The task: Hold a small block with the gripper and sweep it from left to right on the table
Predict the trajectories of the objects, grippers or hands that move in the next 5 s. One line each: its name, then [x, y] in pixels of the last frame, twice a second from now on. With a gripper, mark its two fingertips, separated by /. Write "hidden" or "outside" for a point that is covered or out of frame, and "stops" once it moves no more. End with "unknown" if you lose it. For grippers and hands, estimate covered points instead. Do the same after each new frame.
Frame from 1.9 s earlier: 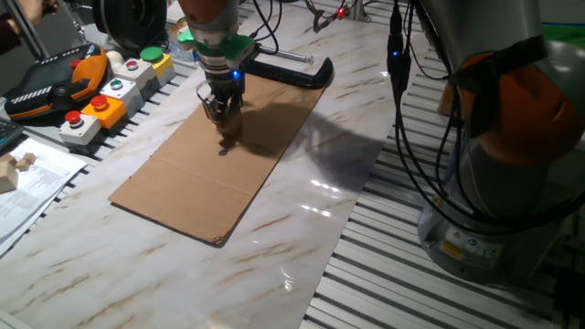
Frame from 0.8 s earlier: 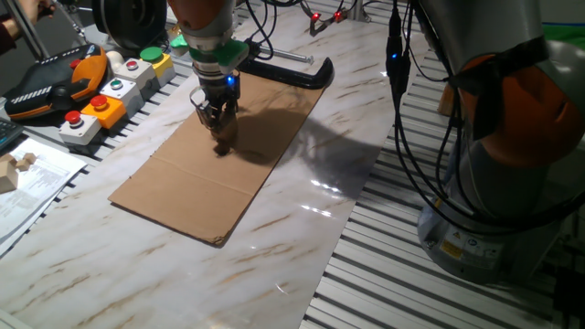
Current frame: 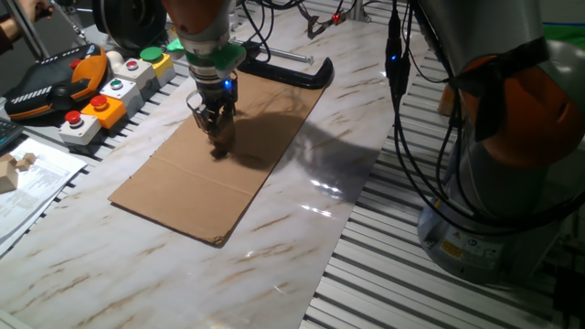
small wooden block: [222, 133] [220, 135] [218, 138] [216, 140] stops
gripper: [215, 133]/[227, 120] [212, 135]/[224, 122] [210, 138]/[223, 124] [208, 140]/[221, 127] stops

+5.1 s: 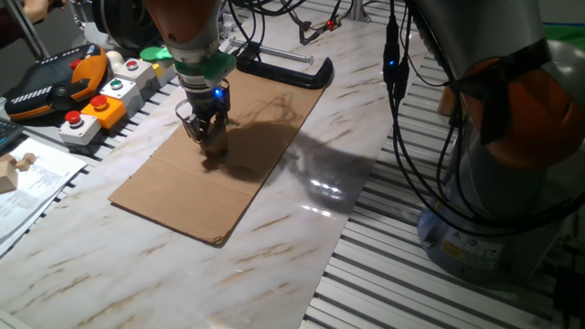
small wooden block: [214, 141] [213, 143] [211, 143] [208, 146] [207, 148] [204, 150] [202, 153] [199, 155] [198, 157] [196, 159] [193, 161]
gripper: [206, 142]/[219, 129] [205, 143]/[218, 130] [203, 145]/[216, 131] [200, 146]/[213, 133] [198, 149]/[212, 135] [196, 151]/[210, 137] [194, 153]/[207, 139] [191, 157]/[205, 143] [189, 159]/[203, 145] [187, 161]/[201, 147] [185, 163]/[199, 148]

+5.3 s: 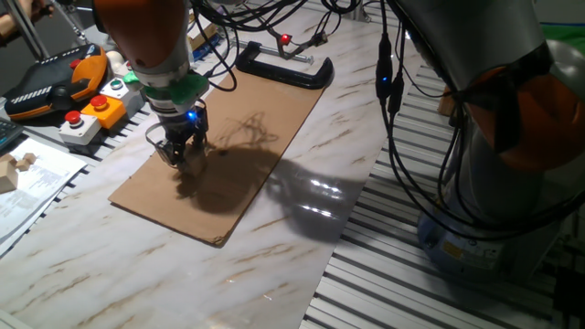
small wooden block: [192, 163] [190, 165] [189, 167] [187, 170] [186, 171] [184, 173] [182, 177] [180, 180] [178, 183] [176, 186] [175, 190]
gripper: [183, 164]/[198, 150] [181, 168]/[195, 153] [179, 171]/[194, 156] [177, 173]/[193, 158] [175, 174]/[191, 159] [174, 176]/[190, 161] [172, 180]/[188, 165] [170, 184]/[186, 169] [168, 187]/[185, 171] [166, 191]/[183, 175] [163, 196]/[180, 180]

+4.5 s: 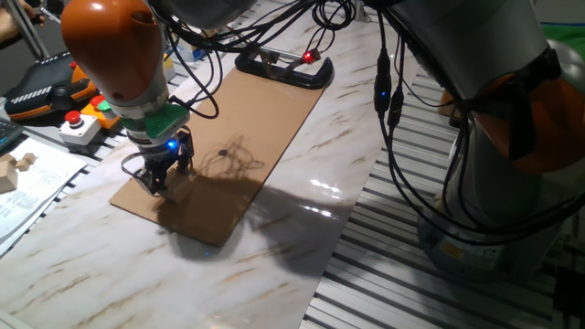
gripper: [166, 190]/[183, 174] [164, 194]/[181, 178] [163, 199]/[180, 183] [162, 200]/[180, 184] [162, 200]/[180, 184] [157, 201]/[183, 180] [154, 192]/[183, 168] [159, 167]/[182, 149] [172, 144]/[183, 135] [186, 132]/[186, 132] [194, 122]/[194, 122]

